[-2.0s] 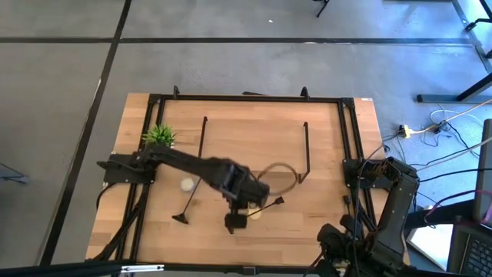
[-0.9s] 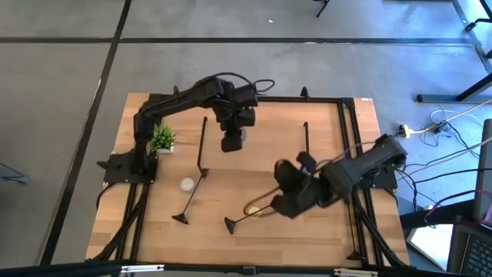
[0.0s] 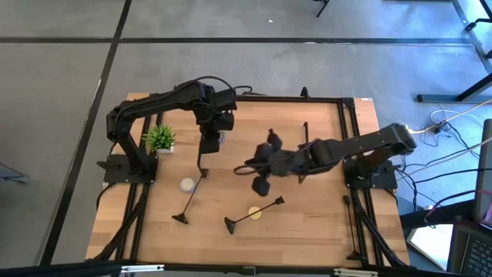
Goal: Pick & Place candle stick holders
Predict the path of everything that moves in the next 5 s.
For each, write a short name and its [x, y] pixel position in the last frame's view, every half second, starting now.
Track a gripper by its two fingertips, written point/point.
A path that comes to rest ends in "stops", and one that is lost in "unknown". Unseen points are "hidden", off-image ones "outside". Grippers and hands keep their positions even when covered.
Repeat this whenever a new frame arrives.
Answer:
robot's left gripper: [217, 144]/[217, 144] [218, 145]/[218, 145] [217, 150]/[217, 150] [220, 136]/[220, 136] [219, 134]/[219, 134] [218, 132]/[218, 132] [217, 133]/[217, 133] [216, 131]/[216, 134] stops
robot's right gripper: [246, 164]/[246, 164] [270, 160]/[270, 159] [269, 163]/[269, 162] [270, 166]/[270, 165] stops

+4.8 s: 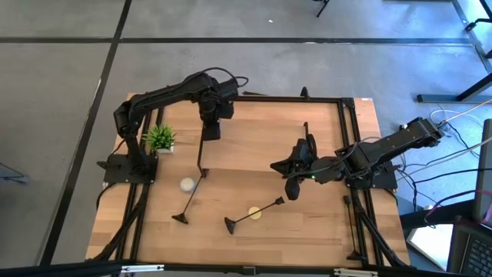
robot's left gripper: [213, 127]/[213, 132] [215, 129]/[215, 136] [213, 110]/[214, 118] [209, 106]/[209, 106] [221, 129]/[221, 129] [231, 167]/[231, 167] [235, 179]/[235, 179] [240, 196]/[240, 196] [255, 207]/[255, 207] [253, 218]/[253, 221] [244, 222]/[245, 229]
robot's right gripper: [271, 166]/[271, 166] [271, 166]/[271, 166] [271, 166]/[271, 165] [271, 166]/[271, 166] [271, 170]/[271, 169] [279, 204]/[279, 203] [298, 228]/[298, 227] [296, 230]/[296, 229] [313, 250]/[313, 250] [319, 253]/[319, 252] [316, 249]/[316, 249]

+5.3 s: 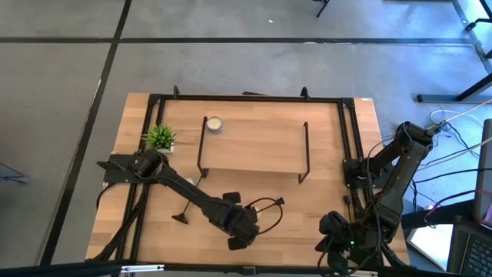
black metal candlestick holder: [254, 214] [254, 214] [255, 216] [259, 215] [263, 195] [264, 161] [264, 134] [262, 139] [264, 143] [267, 151] [264, 153]
robot's left gripper: [240, 218]/[241, 225] [242, 214]/[243, 221] [242, 216]/[242, 221] [242, 226]/[242, 226] [261, 199]/[261, 200] [260, 164]/[261, 165] [264, 142]/[264, 143] [263, 158]/[263, 159] [262, 159]/[262, 160] [263, 167]/[263, 168] [260, 169]/[260, 169]
robot's right gripper: [316, 249]/[316, 249] [315, 249]/[315, 248] [315, 249]/[315, 249] [313, 247]/[313, 246] [297, 231]/[297, 231] [284, 175]/[286, 170] [273, 145]/[279, 134] [269, 142]/[270, 133] [269, 136]/[269, 127] [265, 149]/[264, 141] [264, 151]/[264, 146]

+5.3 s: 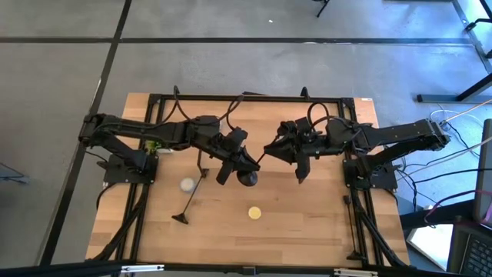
black metal candlestick holder: [263, 155] [264, 148] [266, 140] [266, 134] [263, 128] [262, 126] [265, 129] stops
robot's left gripper: [260, 168]/[259, 169] [259, 169]/[259, 169] [261, 165]/[261, 165] [267, 147]/[267, 147] [267, 141]/[267, 142] [268, 150]/[268, 151] [271, 151]/[271, 152] [271, 151]/[271, 151] [271, 150]/[271, 150] [271, 150]/[271, 151] [267, 146]/[266, 149]
robot's right gripper: [264, 150]/[264, 148] [264, 151]/[264, 148] [264, 147]/[264, 145] [273, 119]/[274, 117] [267, 119]/[267, 116] stops

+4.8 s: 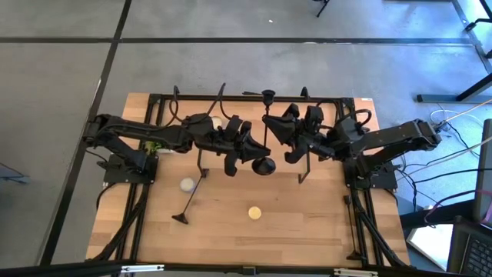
black metal candlestick holder: [266, 132] [269, 127] [271, 121] [278, 113] [297, 107] [307, 114] [305, 119] [301, 116] stops
robot's left gripper: [270, 151]/[270, 152] [245, 116]/[246, 121] [239, 127]/[240, 132] [247, 137]/[248, 142] [249, 115]/[252, 119] [270, 131]/[272, 133] [270, 125]/[272, 127] [270, 125]/[272, 127] [270, 124]/[272, 126] stops
robot's right gripper: [263, 120]/[263, 119] [271, 108]/[271, 108] [261, 111]/[261, 110] [268, 104]/[268, 103] [302, 91]/[302, 91] [310, 103]/[310, 102] [307, 108]/[307, 107] [300, 106]/[300, 105] [299, 105]/[300, 104] [295, 106]/[295, 106] [296, 106]/[296, 103]

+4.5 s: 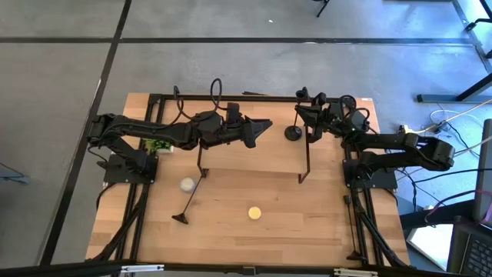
robot's left gripper: [270, 121]/[272, 123] [270, 121]/[272, 123] [270, 122]/[272, 123] [269, 120]/[271, 122] [269, 120]/[272, 122] [269, 120]/[272, 122] [270, 122]/[272, 125] [273, 135]/[275, 138] [268, 166]/[266, 169] [256, 183]/[251, 187] [250, 198]/[244, 203]
robot's right gripper: [295, 106]/[295, 106] [296, 106]/[296, 103] [296, 106]/[296, 103] [296, 109]/[296, 105] [298, 115]/[297, 108] [303, 121]/[302, 114] [307, 126]/[308, 120] [316, 152]/[314, 149] [344, 147]/[339, 145] [360, 143]/[354, 139] [329, 195]/[321, 190]

